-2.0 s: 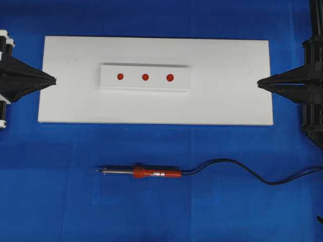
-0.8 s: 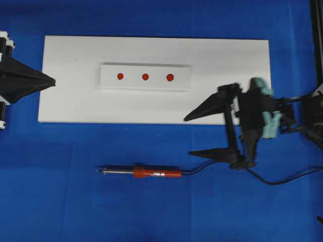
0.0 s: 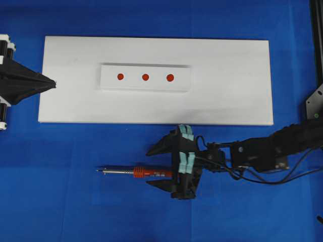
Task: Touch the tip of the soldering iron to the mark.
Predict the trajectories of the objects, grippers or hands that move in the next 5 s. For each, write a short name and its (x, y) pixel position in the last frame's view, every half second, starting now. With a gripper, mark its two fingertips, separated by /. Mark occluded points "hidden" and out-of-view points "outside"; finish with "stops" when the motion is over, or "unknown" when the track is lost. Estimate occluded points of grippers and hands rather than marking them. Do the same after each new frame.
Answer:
red-handled soldering iron: (142, 173) (141, 167) (142, 169) (153, 166) (160, 144) (162, 104) (164, 65) (169, 57) (175, 57) (176, 57) (172, 63)
robot's right gripper: (146, 184)/(150, 153) (148, 175)/(149, 167) (149, 174)/(149, 169) (160, 169)/(160, 164) (168, 164)/(167, 159) (166, 136)/(166, 131) (170, 67)/(171, 62) (177, 60)/(177, 56) (184, 61)/(185, 57) (183, 62)/(184, 57) (181, 64)/(182, 59)

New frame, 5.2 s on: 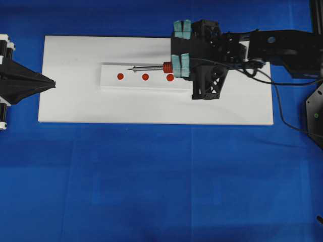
red-handled soldering iron: (169, 68) (161, 75) (159, 76) (158, 76) (158, 76) (158, 76) (161, 71) (167, 63) (177, 63) (196, 64) (200, 64)
robot's right gripper: (177, 71)/(177, 66) (167, 78)/(168, 74) (167, 80)/(167, 75) (167, 79)/(167, 75) (167, 79)/(167, 75) (167, 79)/(168, 75) (170, 77)/(171, 73) (175, 67)/(176, 62) (181, 67)/(181, 63) (206, 69)/(207, 64) (207, 69)/(208, 64)

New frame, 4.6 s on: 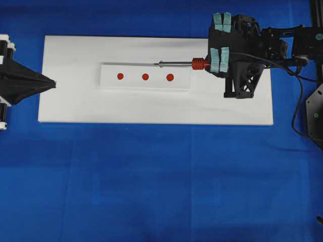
red-handled soldering iron: (200, 64) (200, 64) (200, 64) (197, 66) (191, 72) (185, 77) (185, 77) (184, 76) (184, 76) (185, 75) (189, 64)
robot's right gripper: (207, 69)/(208, 64) (207, 69)/(208, 64) (207, 69)/(207, 64) (206, 70)/(207, 66) (197, 77)/(198, 73) (194, 81)/(194, 77) (194, 80)/(195, 76) (192, 80)/(193, 76) (193, 80)/(194, 76) (194, 81)/(195, 77) (197, 66)/(198, 61)

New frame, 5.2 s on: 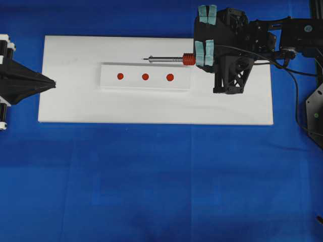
red-handled soldering iron: (190, 59) (195, 60) (215, 63) (223, 64) (223, 64) (221, 66) (215, 75) (212, 78) stops
robot's right gripper: (198, 65)/(198, 60) (201, 65)/(202, 61) (228, 70)/(228, 65) (230, 69)/(231, 65) (231, 70)/(231, 65) (229, 70)/(230, 66) (224, 80)/(224, 75) (219, 83)/(220, 78) stops

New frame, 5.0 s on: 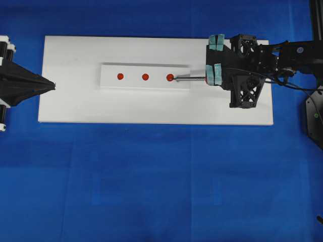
red-handled soldering iron: (210, 79) (212, 75) (219, 64) (218, 75) (217, 122) (200, 155) (161, 155) (144, 155) (135, 164) (133, 171) (134, 173)
robot's right gripper: (219, 84)/(220, 79) (221, 80)/(222, 75) (226, 70)/(227, 65) (225, 75)/(226, 70) (226, 136)/(227, 132) (220, 160)/(221, 155) (171, 160)/(172, 155) (153, 159)/(154, 154) (146, 168)/(146, 163) (140, 176)/(141, 172) (141, 178)/(141, 173)

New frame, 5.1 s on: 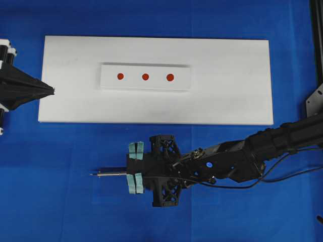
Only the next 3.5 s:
robot's right gripper: (141, 179)/(142, 171) (140, 188)/(144, 158) (148, 184)/(153, 149) (145, 142)/(153, 109) (151, 95)/(162, 64) (198, 87)/(207, 53) (255, 91)/(260, 56) (270, 99)/(273, 65)

